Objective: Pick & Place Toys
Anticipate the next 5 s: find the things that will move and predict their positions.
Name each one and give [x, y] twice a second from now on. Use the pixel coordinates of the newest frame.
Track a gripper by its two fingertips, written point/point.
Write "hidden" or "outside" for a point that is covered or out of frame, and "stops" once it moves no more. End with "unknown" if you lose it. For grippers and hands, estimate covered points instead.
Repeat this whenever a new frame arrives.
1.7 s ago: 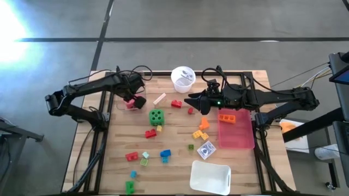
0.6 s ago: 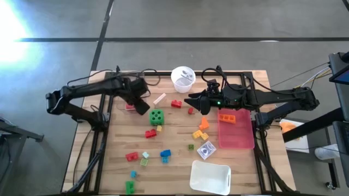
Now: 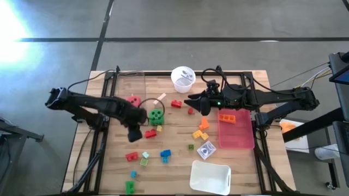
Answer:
red toy brick: [131, 156] [131, 156] [132, 157] [134, 158] [135, 159] [143, 141] [156, 117] [164, 110] [172, 109] [178, 108] [178, 108]
robot's left gripper: [137, 127]/[138, 131] [125, 147]/[124, 158] [127, 153]/[128, 165] [129, 151]/[129, 163] [132, 155]/[132, 161] [142, 147]/[144, 152] [159, 117]/[160, 120] [174, 116]/[174, 120] [179, 115]/[178, 120] [182, 113]/[181, 117] [182, 113]/[182, 117]
robot's right gripper: [184, 101]/[188, 97] [185, 110]/[188, 105] [186, 116]/[189, 111] [187, 121]/[189, 115] [189, 123]/[191, 117] [191, 127]/[192, 118] [186, 118]/[186, 110] [176, 113]/[177, 106] [177, 112]/[177, 104] [176, 112]/[176, 104] [176, 108]/[176, 105]

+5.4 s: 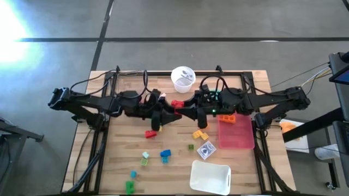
red toy brick: [179, 108] [199, 108] [218, 112] [235, 124] [232, 130] stops
robot's left gripper: [182, 111]/[182, 117] [178, 114]/[178, 123] [168, 117]/[171, 124] stops
robot's right gripper: [176, 108]/[176, 105] [193, 104]/[194, 100] [218, 112]/[222, 110] [229, 125]/[233, 122] [227, 129]/[232, 127] [226, 130]/[231, 129] [227, 131]/[232, 129] [226, 132]/[233, 130] [223, 132]/[233, 129] [219, 134]/[222, 123] [216, 142]/[210, 130]

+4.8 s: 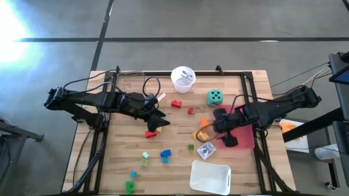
deck of playing cards: [206, 150] [206, 150] [206, 151] [208, 152] [210, 152] [209, 151] [210, 151] [213, 153] [215, 155] [214, 164] [213, 173]
robot's right gripper: [217, 139]/[213, 127] [213, 146]/[206, 135] [214, 151]/[205, 142] [214, 152]/[204, 145] [214, 152]/[205, 144] [211, 150]/[208, 147] [211, 150]/[210, 148] [214, 150]/[213, 148] [220, 164]/[220, 163] [216, 173]/[217, 172] [220, 178]/[221, 176]

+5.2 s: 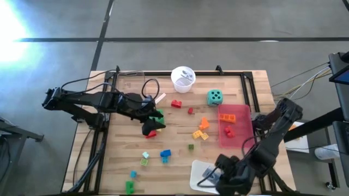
deck of playing cards: [213, 175] [210, 176] [211, 176] [210, 177] [209, 178] [208, 179] stops
robot's right gripper: [217, 185]/[218, 183] [215, 180]/[216, 178] [216, 179]/[216, 177] [215, 181]/[216, 179] [214, 182]/[214, 180] [213, 182]/[214, 180] [212, 184]/[213, 182] [213, 186]/[213, 180] [212, 187]/[214, 178] stops

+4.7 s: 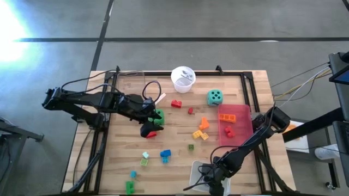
robot's left gripper: [161, 119]/[163, 129] [160, 118]/[162, 129] [156, 117]/[158, 127] [148, 115]/[151, 125] [146, 113]/[150, 123] stops
robot's right gripper: [213, 187]/[214, 178] [214, 186]/[215, 177] [212, 155]/[217, 149] [204, 139]/[210, 133] [203, 137]/[208, 131] [202, 139]/[207, 133] [204, 137]/[207, 134] [201, 137]/[204, 135] [208, 133]/[210, 130] [229, 126]/[232, 124] [236, 130]/[240, 129]

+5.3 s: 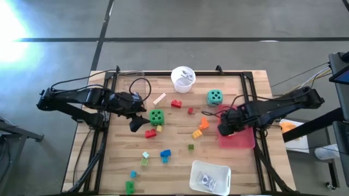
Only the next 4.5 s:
yellow square toy brick: [232, 132] [234, 142] [233, 141] [233, 141] [233, 141] [233, 141] [232, 141] stops
robot's right gripper: [229, 133]/[232, 132] [231, 142]/[235, 141] [231, 141]/[235, 141] [231, 141]/[235, 141] [231, 141]/[235, 141] [231, 142]/[235, 141] [227, 142]/[238, 141] [227, 142]/[238, 141] [226, 137]/[237, 134] [221, 120]/[232, 117]

